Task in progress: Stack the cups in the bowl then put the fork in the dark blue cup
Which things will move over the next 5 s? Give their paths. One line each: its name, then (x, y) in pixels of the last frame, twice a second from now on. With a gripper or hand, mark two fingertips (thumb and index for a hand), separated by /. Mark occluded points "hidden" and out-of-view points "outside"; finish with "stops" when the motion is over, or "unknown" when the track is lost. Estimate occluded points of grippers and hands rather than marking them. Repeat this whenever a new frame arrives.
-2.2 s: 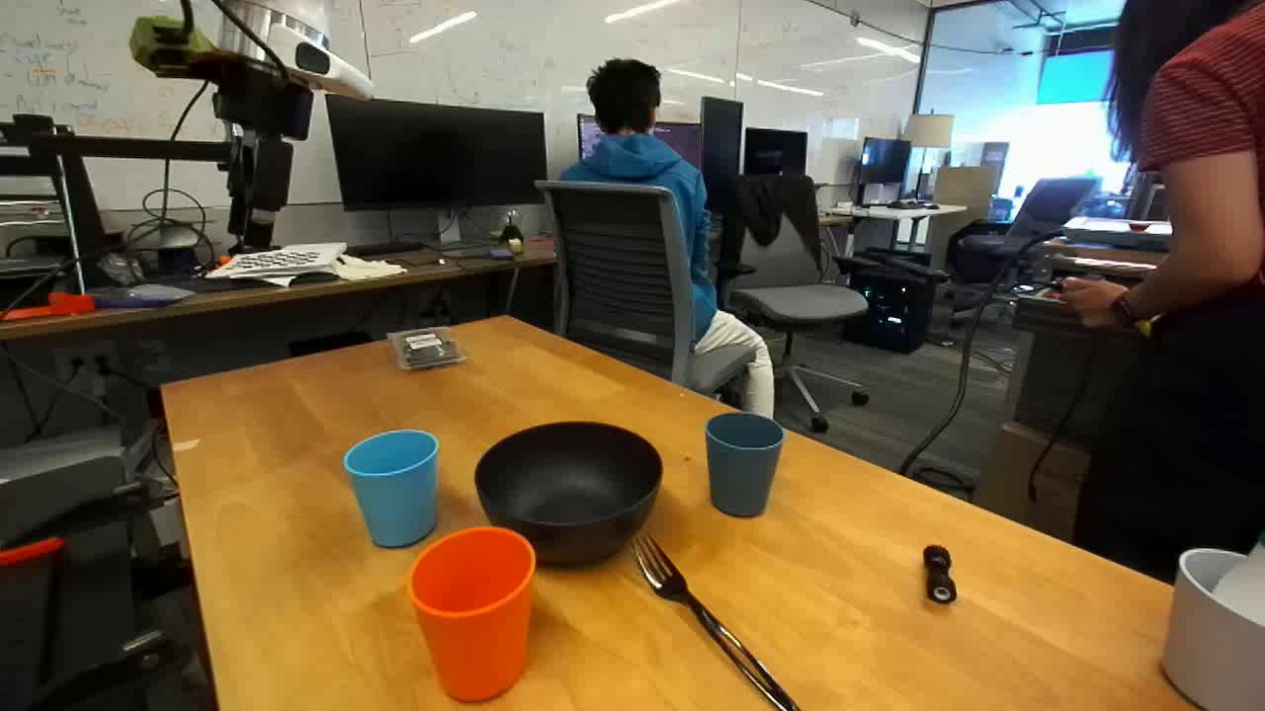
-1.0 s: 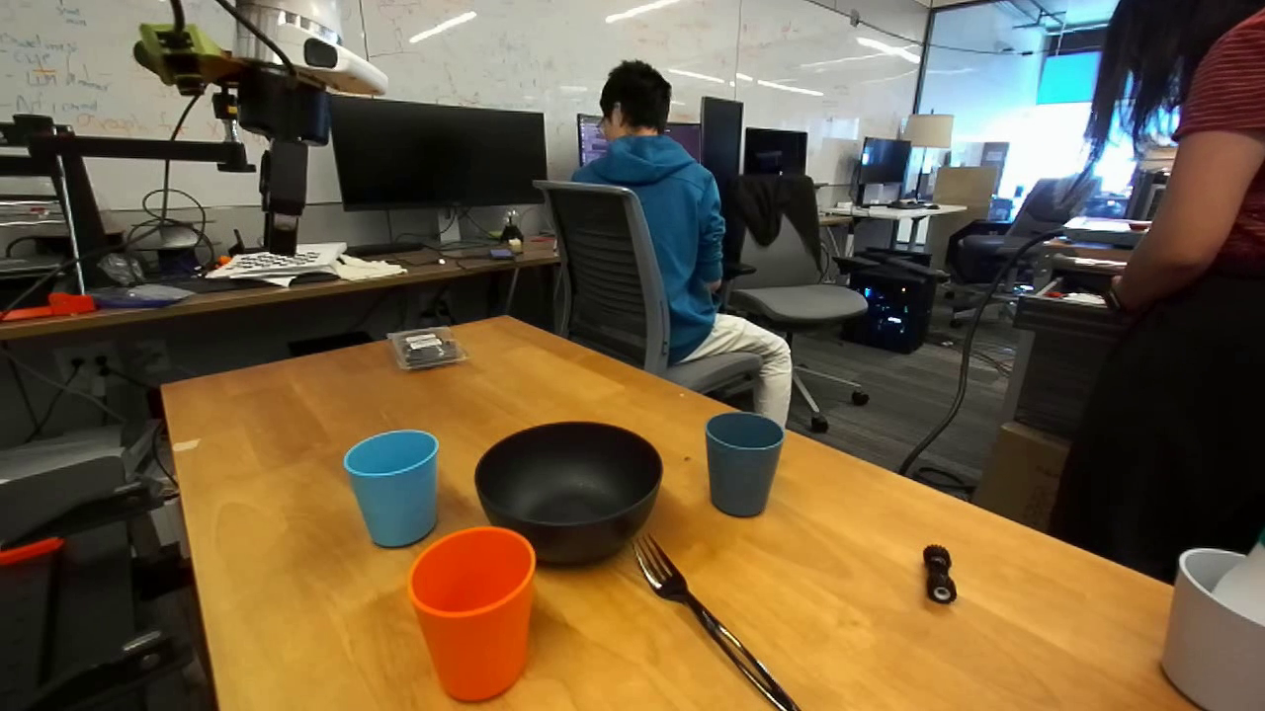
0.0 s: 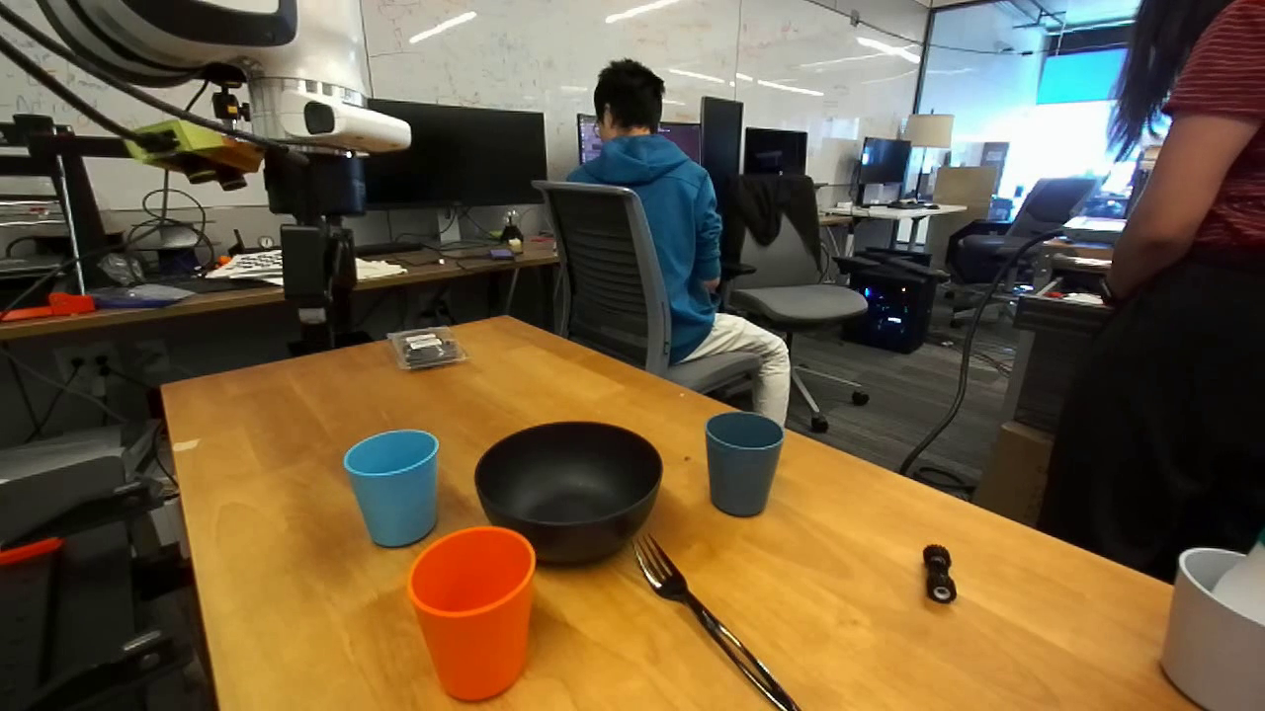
light blue cup: (393, 486) (393, 486) (393, 486) (393, 485) (397, 475) (414, 431) (449, 364) (490, 374) (524, 446) (550, 474) (558, 488)
seated person's left hand (as seen in the image): outside outside outside outside outside (722, 216)/(730, 223) (715, 185)/(725, 192) (676, 190)/(686, 194) (664, 191)/(674, 195) (668, 193)/(679, 197) (677, 197)/(687, 201)
standing person's hand with wristwatch: outside outside outside outside outside outside outside outside (1036, 227)/(1024, 235) (1065, 163)/(1055, 174) (1135, 72)/(1142, 77)
gripper: (323, 349)/(342, 333) (348, 399)/(374, 373) (387, 447)/(410, 407) (398, 467)/(413, 434) (406, 450)/(410, 443) (422, 408)/(424, 405) (462, 327)/(463, 325) (504, 340)/(506, 338) (538, 415)/(540, 412) (563, 445)/(565, 442) (562, 461)/(566, 452)

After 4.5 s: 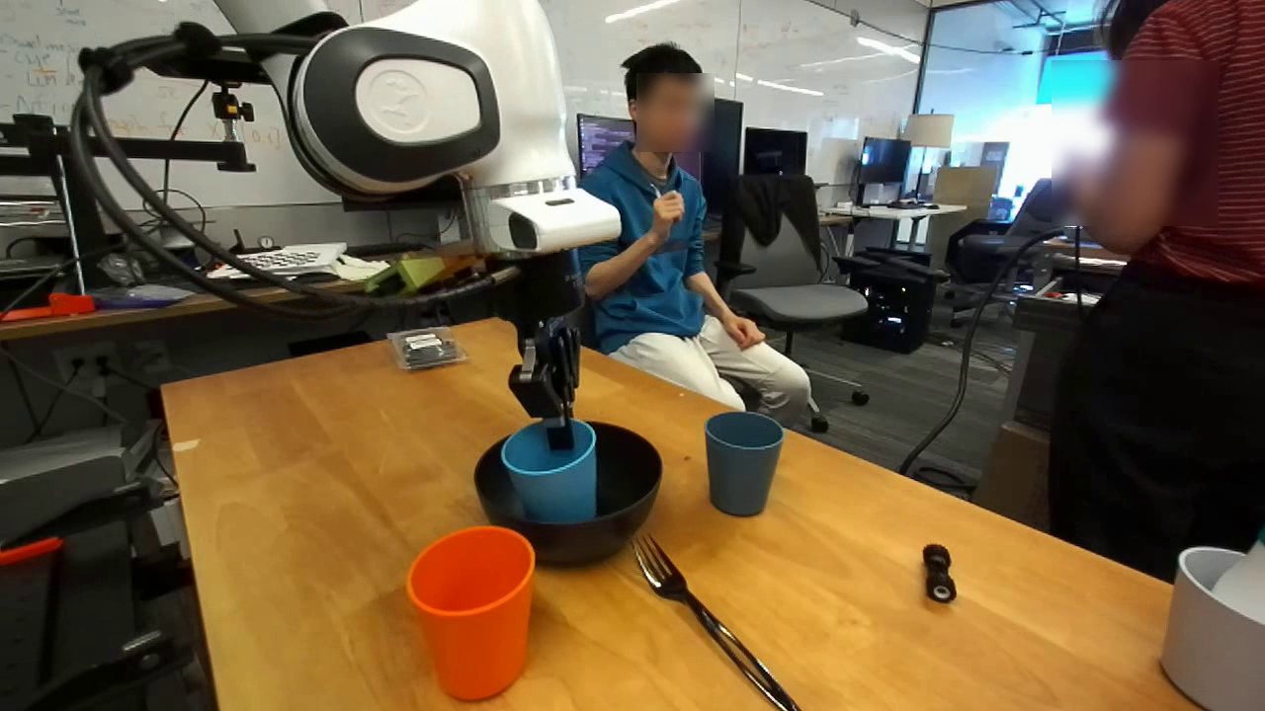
orange cup: (472, 610) (472, 610) (472, 610) (472, 610) (472, 610) (472, 610) (472, 610) (472, 610) (472, 610) (465, 581) (452, 533)
standing person's hand with wristwatch: (1067, 158)/(1057, 170) (1140, 66)/(1148, 70) (1152, 56)/(1162, 60) (1156, 52)/(1166, 56) (1159, 50)/(1169, 54) (1160, 52)/(1170, 56) (1155, 60)/(1165, 64) (1146, 64)/(1156, 68) (1139, 65)/(1149, 69) stops
gripper: (563, 447)/(564, 444) (562, 462)/(567, 451) (551, 463)/(569, 427) (535, 390)/(552, 355) (453, 394)/(475, 362) (384, 460)/(426, 410) (366, 509)/(413, 440) (434, 505)/(461, 440) (461, 541)/(474, 476) (459, 559)/(464, 528) (459, 545)/(459, 542)

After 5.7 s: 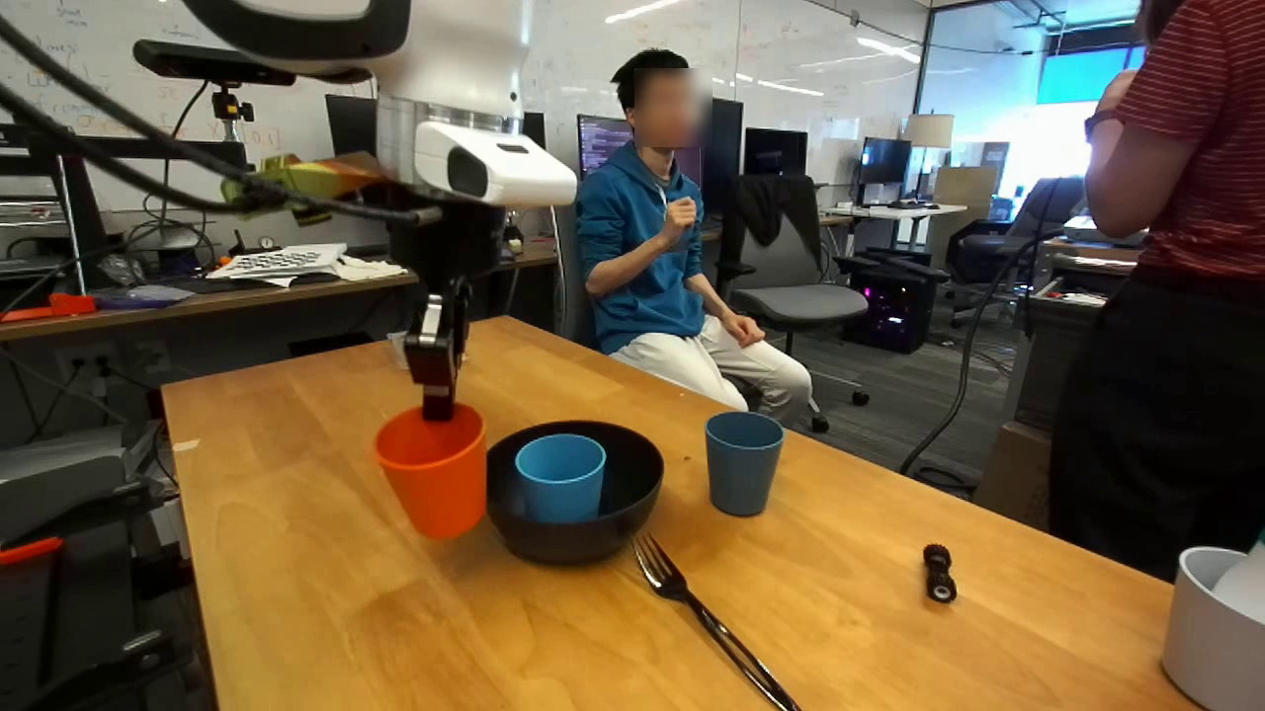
orange cup: (435, 468) (486, 440) (538, 413) (566, 442) (569, 468) stops
seated person's left hand (as seen in the image): (684, 200)/(694, 203) (682, 200)/(692, 204) (680, 201)/(690, 205) (680, 200)/(690, 204) (676, 203)/(686, 207) (681, 204)/(692, 207) (733, 214)/(748, 203) outside outside outside outside
gripper: (439, 419)/(440, 416) (499, 322)/(499, 320) (538, 366)/(538, 364) (566, 400)/(566, 397) (573, 397)/(574, 372) (626, 377)/(632, 336) (671, 414)/(689, 364) (669, 475)/(693, 417) (702, 452)/(719, 399) (717, 454)/(729, 403) (726, 473)/(734, 432)

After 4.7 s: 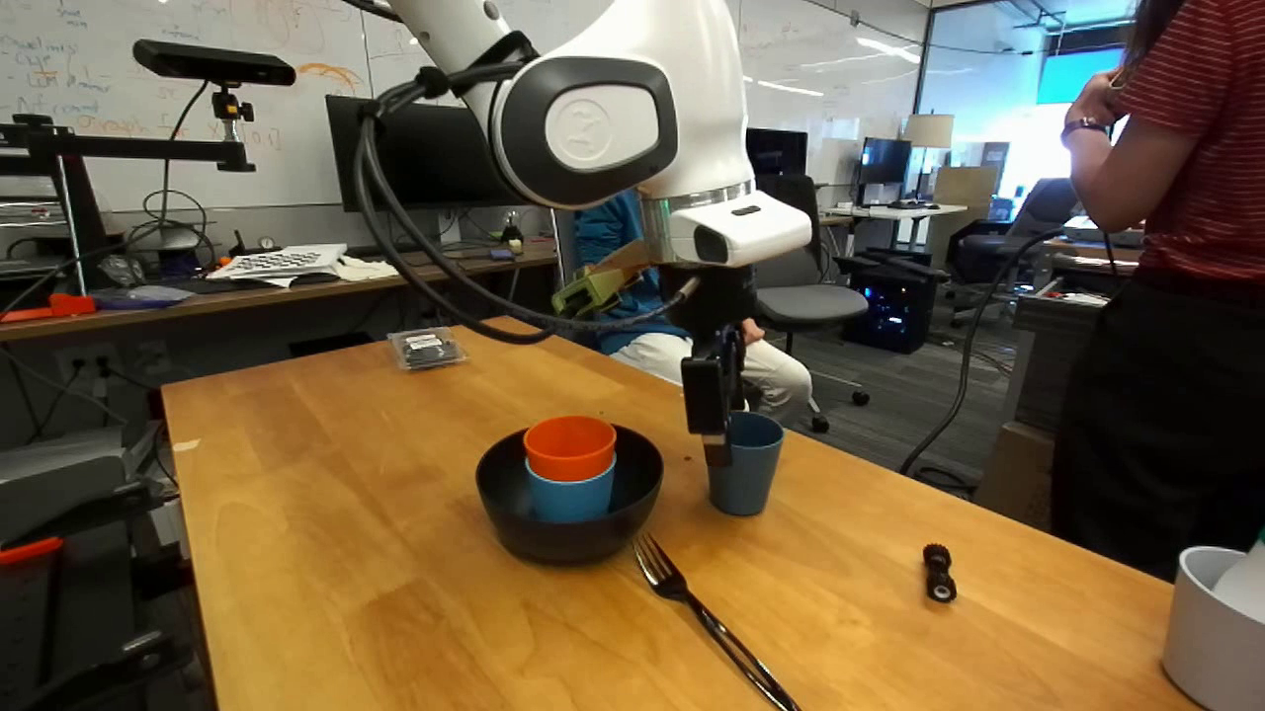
dark blue cup: (743, 462) (743, 462) (732, 452) (685, 381) (593, 312) (495, 253) (480, 265) (512, 333) (549, 374) (559, 389) (559, 397)
standing person's hand with wristwatch: (1107, 73)/(1119, 77) (1110, 72)/(1121, 76) (1109, 74)/(1121, 78) (1107, 77)/(1119, 80) (1106, 80)/(1118, 84) (1105, 83)/(1117, 87) (1032, 182)/(1020, 194) (1019, 208)/(1005, 221) (1015, 211)/(1001, 225) (1021, 207)/(1006, 223) (1018, 201)/(1004, 217)
gripper: (721, 463)/(733, 412) (727, 474)/(732, 446) (727, 460)/(727, 456) (691, 385)/(692, 382) (560, 277)/(560, 275) (488, 223)/(489, 223) (471, 236)/(473, 236) (494, 302)/(497, 301) (542, 366)/(545, 363) (544, 381)/(546, 378) (545, 390)/(547, 387)

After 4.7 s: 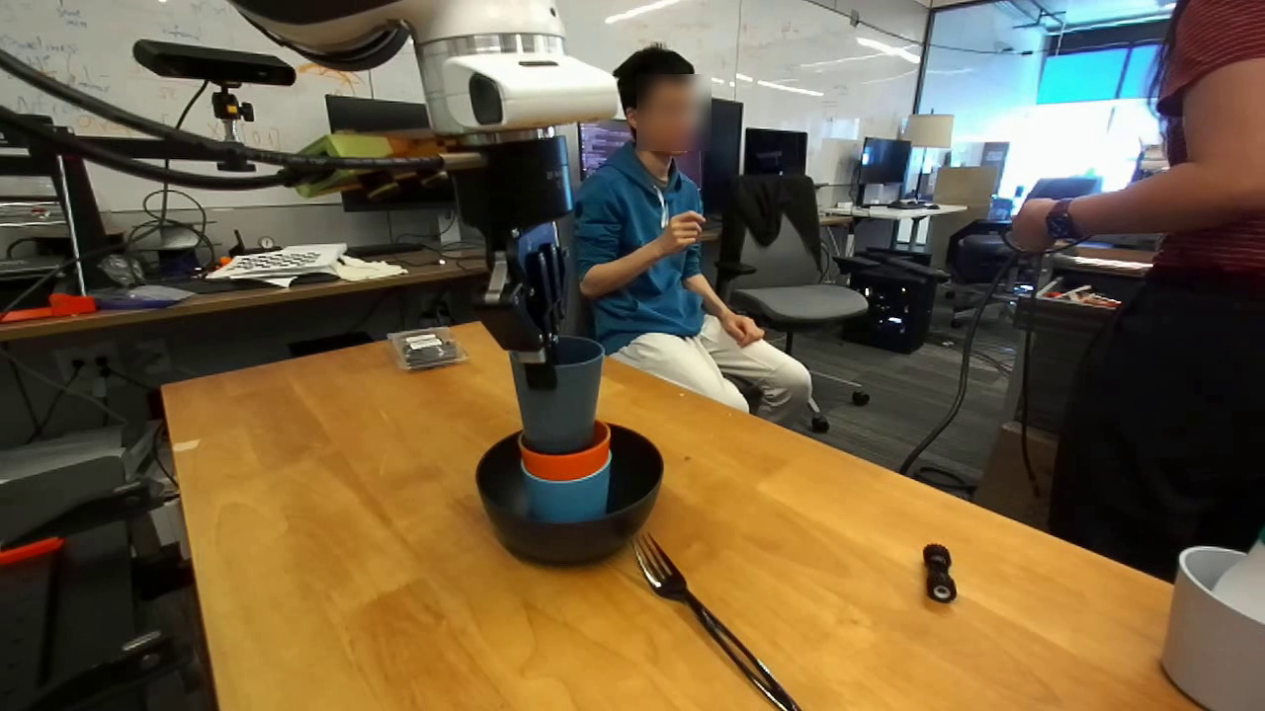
dark blue cup: (557, 395) (562, 413) (568, 446) stops
seated person's right hand (as seen in the image): (743, 346)/(761, 338) (744, 344)/(762, 337) (745, 342)/(763, 334) (730, 324)/(744, 316) (688, 296)/(698, 290) outside outside outside outside outside outside
standing person's hand with wristwatch: (1028, 203)/(1012, 221) (1022, 199)/(1008, 213) (1031, 192)/(1015, 203) (1028, 172)/(1012, 180) outside outside outside (694, 126)/(686, 126) (691, 150)/(683, 153) outside outside
gripper: (545, 388)/(546, 385) (546, 391)/(548, 388) (545, 393)/(549, 387) (535, 408)/(557, 374) (527, 386)/(558, 338) (474, 286)/(482, 258) (473, 295)/(483, 266) (481, 294)/(494, 264) (568, 288)/(597, 249) (695, 338)/(747, 281) (708, 467)/(791, 398)

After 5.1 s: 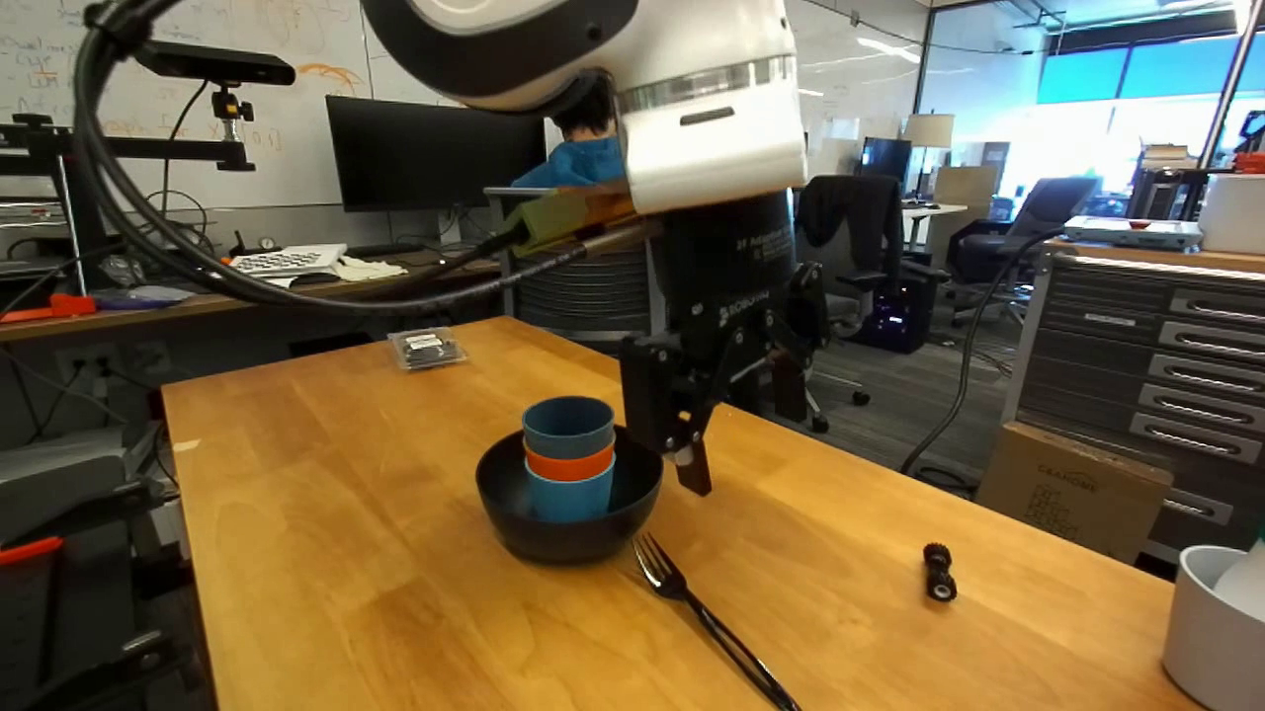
black fork: (712, 624) (712, 624) (712, 624) (712, 624) (712, 624) (712, 624) (712, 624) (707, 629) (704, 640) (743, 614) (787, 583)
gripper: (700, 489)/(787, 424) (683, 539)/(771, 482) (657, 590)/(739, 534) (648, 620)/(726, 561) (652, 630)/(726, 570) (648, 646)/(722, 585) (652, 655)/(718, 598) (669, 656)/(705, 623) (687, 644)/(698, 635) (723, 629)/(734, 619) (787, 546)/(797, 536)

